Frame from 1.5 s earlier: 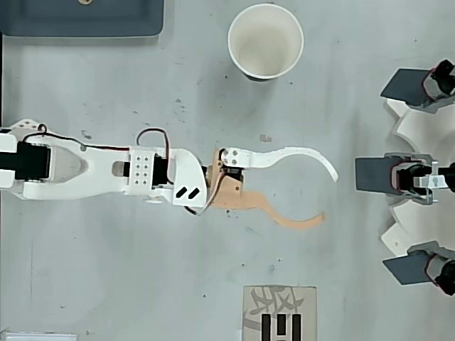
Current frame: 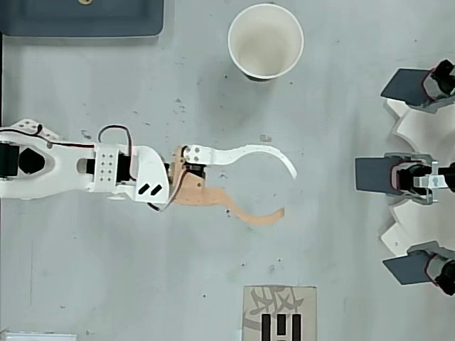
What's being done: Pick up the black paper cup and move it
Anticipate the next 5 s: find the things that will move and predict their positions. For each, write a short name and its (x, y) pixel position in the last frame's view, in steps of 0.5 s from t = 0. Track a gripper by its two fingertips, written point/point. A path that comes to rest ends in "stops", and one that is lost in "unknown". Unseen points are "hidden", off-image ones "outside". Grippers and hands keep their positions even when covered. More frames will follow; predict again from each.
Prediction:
gripper: (266, 185)/(267, 177) (234, 183)/(235, 171) (212, 181)/(215, 149) (206, 152)/(202, 102) (206, 127)/(195, 73) (225, 103)/(209, 49) (247, 81)/(228, 28) (262, 65)/(241, 13) (271, 54)/(249, 3) (273, 53)/(258, 18) (273, 53)/(265, 34)

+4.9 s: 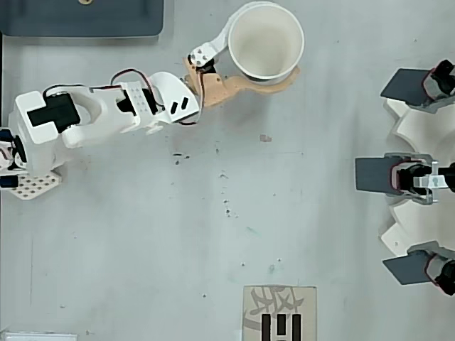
black paper cup with white interior: (266, 44) (269, 50) (259, 60) (245, 81) (230, 101) (216, 123) (216, 144) (236, 160) (255, 176) (282, 177) (301, 178)
gripper: (273, 53)/(264, 32) (273, 53)/(268, 42) (263, 65)/(259, 55) (252, 81)/(249, 71) (239, 104)/(236, 93) (222, 124)/(220, 113) (216, 154)/(215, 143) (225, 177)/(225, 166) (258, 179)/(259, 168) (285, 180)/(286, 169) (304, 181)/(305, 170)

